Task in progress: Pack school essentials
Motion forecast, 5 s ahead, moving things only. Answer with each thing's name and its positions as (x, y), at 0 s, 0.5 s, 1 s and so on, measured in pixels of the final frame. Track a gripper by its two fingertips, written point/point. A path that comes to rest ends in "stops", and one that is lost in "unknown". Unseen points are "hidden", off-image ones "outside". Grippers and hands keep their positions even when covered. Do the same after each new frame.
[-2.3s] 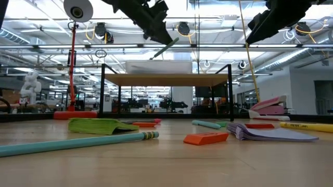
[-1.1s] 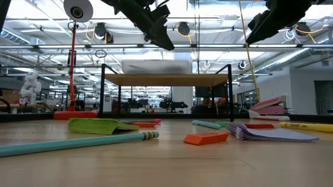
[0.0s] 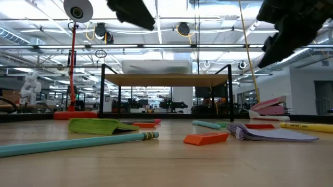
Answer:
yellow marker: (310, 127) (309, 127) (307, 127) (305, 127) (303, 127) (283, 107) (239, 59) (184, 27) (169, 46) (159, 58) hidden
red eraser: (259, 126) (259, 126) (259, 126) (258, 126) (254, 126) (251, 127) stops
robot's left gripper: (153, 29)/(154, 24) (147, 28)/(145, 18) (150, 23)/(148, 12) (151, 25)/(149, 15) (151, 25)/(149, 15) (150, 25)/(149, 15) (144, 33)/(143, 22) (138, 30)/(135, 17) (136, 28)/(133, 15) (134, 27)/(131, 13) (134, 27)/(131, 13)
robot's right gripper: (265, 60)/(260, 65) (314, 102)/(308, 105) (323, 124)/(318, 124) (324, 136)/(312, 131) (319, 134)/(317, 132) (312, 114)/(311, 114) (239, 59)/(238, 61) (186, 29)/(186, 30) (159, 43)/(159, 44) (163, 61)/(164, 61) (165, 56)/(167, 56)

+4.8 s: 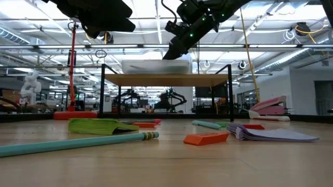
teal pencil: (76, 143) (76, 143) (76, 143) (76, 143) (76, 143) (74, 130) (74, 110) (86, 144) (87, 151) (88, 148) (89, 144)
robot's left gripper: (135, 27)/(131, 13) (128, 36)/(123, 23) (78, 52)/(57, 30) (51, 112)/(29, 115) (51, 140)/(41, 149) (41, 158)/(37, 162) (70, 110)/(69, 110) (116, 37)/(115, 36) (90, 78)/(78, 66) (101, 145)/(97, 154) (97, 154)/(96, 156)
robot's right gripper: (163, 61)/(164, 61) (182, 34)/(182, 37) (236, 34)/(229, 41) (244, 45)/(234, 49) (245, 32)/(235, 37) (247, 32)/(237, 37) (247, 33)/(237, 38) (249, 37)/(239, 42) (253, 50)/(243, 54) (247, 44)/(237, 48) (246, 46)/(237, 50)

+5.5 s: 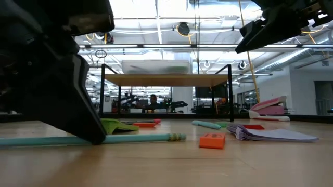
teal pencil: (89, 140) (102, 103) (137, 33) (155, 29) (159, 45) (157, 59) (157, 62) hidden hidden hidden hidden
robot's left gripper: (101, 140)/(100, 141) (127, 99)/(127, 100) (152, 33)/(153, 32) (161, 28)/(161, 28) (160, 44)/(160, 44) (160, 58)/(160, 58) (157, 61)/(158, 63) (150, 37)/(151, 36) (140, 18)/(141, 17) (138, 12)/(139, 11) (138, 13)/(139, 11)
robot's right gripper: (247, 47)/(237, 50) (247, 47)/(238, 51) (250, 51)/(240, 54) (251, 52)/(241, 55) (251, 52)/(241, 55) (254, 60)/(244, 62) (254, 61)/(244, 64) (245, 61)/(238, 64) (208, 93)/(208, 93) (200, 117)/(203, 114) (202, 125)/(204, 123)

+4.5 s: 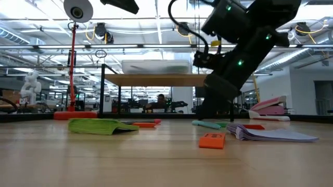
light blue pen: (206, 124) (204, 124) (209, 117) (210, 78) (207, 21) (219, 9) (225, 2) (229, 1) hidden hidden (156, 17)
robot's left gripper: (138, 12)/(139, 11) (138, 13)/(139, 11) (139, 12)/(140, 11) (140, 10)/(141, 8) (145, 3)/(147, 0) outside (194, 3)/outside (227, 3)/outside outside outside (158, 26)/(159, 26)
robot's right gripper: (200, 117)/(203, 114) (202, 125)/(204, 123) (202, 123)/(202, 123) (194, 76)/(195, 77) (201, 17)/(201, 18) outside outside outside outside outside outside

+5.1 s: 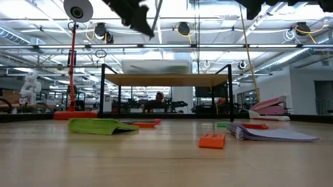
light blue pen: (156, 17) (151, 41) (149, 52) (147, 56) hidden hidden hidden hidden hidden hidden hidden
robot's left gripper: (154, 37)/(154, 37) (146, 57)/(146, 58) (143, 66)/(143, 66) (140, 68)/(141, 70) (140, 52)/(142, 53) (129, 36)/(130, 35) (118, 68)/(119, 67) (117, 104)/(121, 107) (121, 124)/(126, 127) (118, 128)/(118, 129) (122, 111)/(122, 111)
robot's right gripper: outside outside/(227, 3) outside/(227, 3) outside/(227, 3) (232, 5)/(227, 12) (229, 25)/(225, 30) (227, 23)/(223, 28) (229, 27)/(225, 32) stops

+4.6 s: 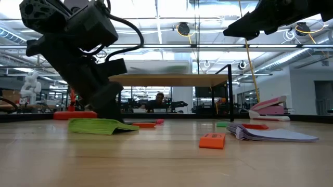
black pencil with pink cap: (134, 122) (134, 123) (134, 123) (135, 123) (135, 123) (132, 112) (141, 75) (150, 42) (152, 27) hidden hidden
robot's left gripper: (118, 127)/(118, 127) (123, 107)/(123, 107) (114, 119)/(115, 120) (113, 128)/(113, 128) (114, 126)/(114, 127) (118, 113)/(118, 113) (126, 83)/(126, 83) (138, 41)/(138, 41) (141, 37)/(141, 36) (144, 63)/(144, 63) (143, 62)/(144, 62)
robot's right gripper: (229, 28)/(225, 32) (229, 28)/(225, 33) (230, 29)/(225, 33) (230, 29)/(225, 33) (230, 29)/(225, 33) (227, 35)/(223, 39) (220, 45)/(216, 47) (221, 46)/(217, 48) (221, 46)/(217, 48) stops

